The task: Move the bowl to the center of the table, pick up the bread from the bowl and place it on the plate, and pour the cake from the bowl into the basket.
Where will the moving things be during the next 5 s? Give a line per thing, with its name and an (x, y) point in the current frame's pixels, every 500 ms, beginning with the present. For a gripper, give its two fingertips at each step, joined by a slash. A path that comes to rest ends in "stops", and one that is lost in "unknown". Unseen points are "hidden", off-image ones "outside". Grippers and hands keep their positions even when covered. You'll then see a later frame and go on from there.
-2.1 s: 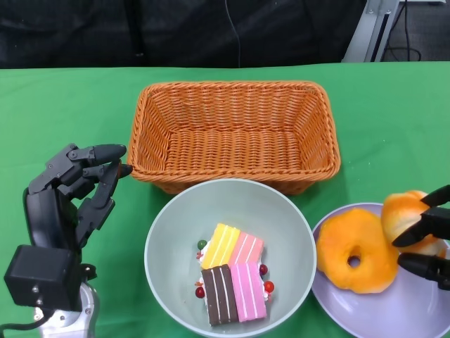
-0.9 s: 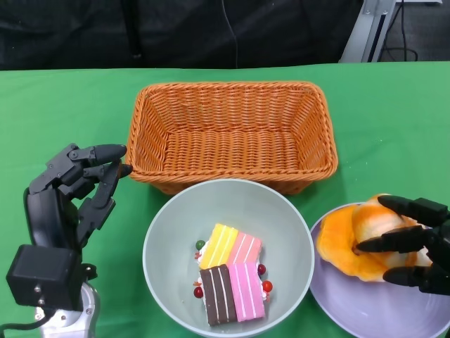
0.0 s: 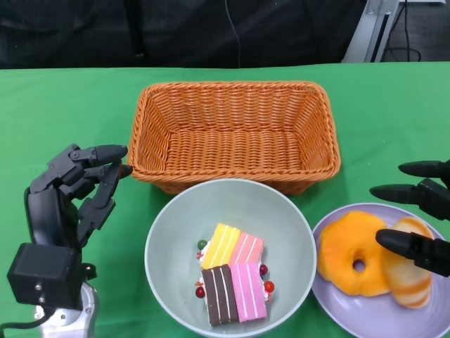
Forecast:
left gripper: (117, 163)/(127, 150) (119, 165)/(128, 152) (128, 184)/(132, 150) (140, 230)/(148, 174) (129, 265)/(149, 194) (135, 288)/(170, 223) (141, 299)/(183, 246) (146, 308)/(192, 268) (150, 318)/(202, 290) (158, 320)/(207, 298) (169, 323)/(214, 302)
right gripper: (376, 236)/(370, 191) (411, 164)/(407, 135) (412, 133)/(431, 104) (410, 133)/(432, 103) (409, 137)/(431, 106) (407, 137)/(428, 105) (406, 136)/(426, 102) (404, 135)/(425, 100) (403, 134)/(424, 97) (401, 138)/(422, 101) (400, 139)/(420, 103)

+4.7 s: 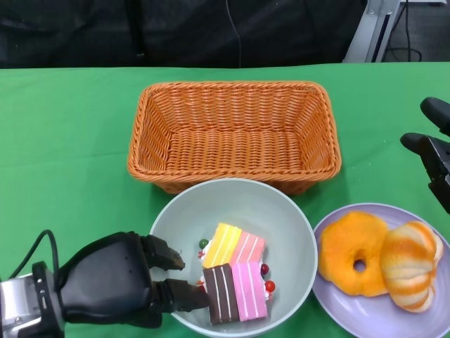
pale green bowl: (233, 257) (230, 258) (231, 259) (231, 260) (234, 261) (237, 260) (240, 258) (240, 246) (243, 225) (247, 190) (245, 157)
yellow and pink cake: (233, 250) (231, 249) (233, 251) (233, 251) (236, 254) (238, 252) (240, 251) (238, 239) (242, 219) (251, 188) (253, 161)
brown and pink cake: (236, 292) (233, 293) (229, 296) (229, 296) (231, 298) (234, 296) (238, 294) (239, 281) (244, 261) (251, 223) (250, 181)
left gripper: (161, 321)/(210, 301) (174, 324)/(217, 302) (174, 325)/(209, 309) (174, 326)/(209, 311) (175, 325)/(206, 310) (177, 322)/(205, 309) (179, 320)/(203, 308) (183, 309)/(201, 298) (188, 293)/(200, 282) (196, 264)/(202, 244) (203, 231)/(202, 200)
right gripper: (401, 139)/(421, 103) (399, 139)/(420, 104) (399, 142)/(420, 107) (399, 142)/(421, 108) (398, 144)/(423, 110) (400, 144)/(427, 109) (402, 144)/(431, 109) (400, 143)/(430, 108) (398, 144)/(430, 108) (395, 147)/(427, 110) (389, 152)/(420, 115)

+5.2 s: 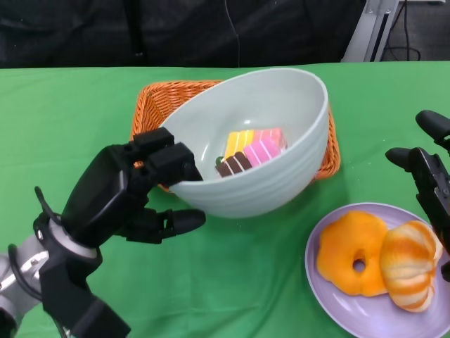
pale green bowl: (244, 143) (239, 119) (236, 99) (264, 88) (290, 75) (296, 56) (282, 45) (273, 38) (268, 37) (262, 34) (255, 28)
yellow and pink cake: (254, 149) (248, 127) (243, 109) (271, 103) (297, 94) (302, 79) (288, 71) (274, 69) (262, 73) (258, 107) (259, 139)
brown and pink cake: (250, 165) (245, 142) (241, 123) hidden hidden hidden hidden hidden hidden hidden (186, 151)
left gripper: (205, 218)/(202, 182) (212, 194)/(206, 155) (218, 173)/(211, 131) (242, 160)/(233, 113) (265, 145)/(254, 93) (277, 122)/(258, 67) (272, 91)/(240, 42) (256, 64)/(221, 27) (239, 48)/(207, 24) (226, 36)/(200, 24) (217, 27)/(195, 23)
right gripper: (385, 154)/(416, 115) (379, 159)/(408, 121) (373, 162)/(401, 125) (370, 162)/(398, 125) (366, 163)/(394, 125) (365, 164)/(393, 127) (364, 166)/(391, 130) (363, 167)/(389, 131) (362, 167)/(388, 131) (359, 177)/(385, 147) (357, 192)/(381, 163)

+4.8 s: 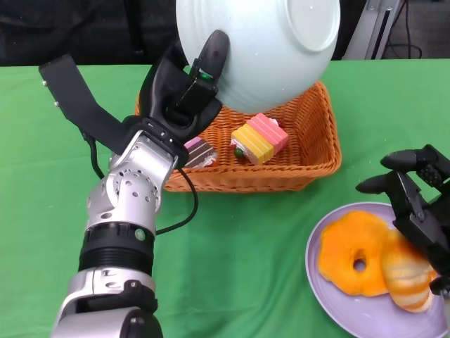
pale green bowl: (258, 31) (250, 24) (246, 14) (241, 9) (205, 16) (197, 60) (170, 90) (180, 140) (187, 194) (193, 218) (196, 239)
left gripper: (221, 31)/(197, 25) (210, 21)/(192, 20) (198, 8)/(185, 12) (206, 8)/(177, 8) (181, 54)/(141, 24) (179, 132)/(144, 76) (170, 184)/(144, 144) (172, 232)/(169, 212) (153, 277)/(163, 273) (148, 292)/(158, 289) (143, 303)/(154, 303)
right gripper: (356, 187)/(381, 162) (359, 200)/(381, 165) (360, 206)/(381, 167) (361, 207)/(381, 167) (362, 208)/(382, 168) (362, 207)/(382, 168) (364, 206)/(382, 165) (364, 205)/(383, 164) (369, 203)/(387, 162) (371, 201)/(390, 159) (372, 200)/(392, 157)

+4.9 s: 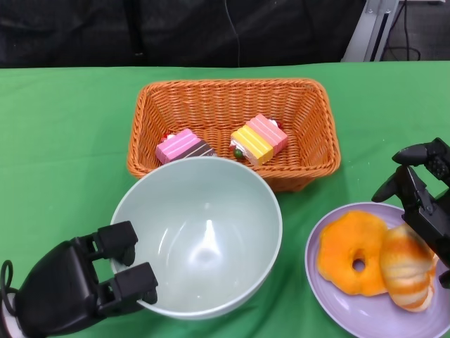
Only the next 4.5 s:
pale green bowl: (197, 238) (194, 242) (191, 246) (192, 244) (203, 248) (206, 257) stops
left gripper: (143, 303)/(154, 302) (143, 306)/(154, 306) (142, 310)/(153, 311) (147, 311)/(166, 304) (154, 315)/(198, 276) (152, 316)/(198, 241) (154, 275)/(176, 196) (156, 234)/(153, 152) (133, 202)/(141, 170) (119, 191)/(128, 184)

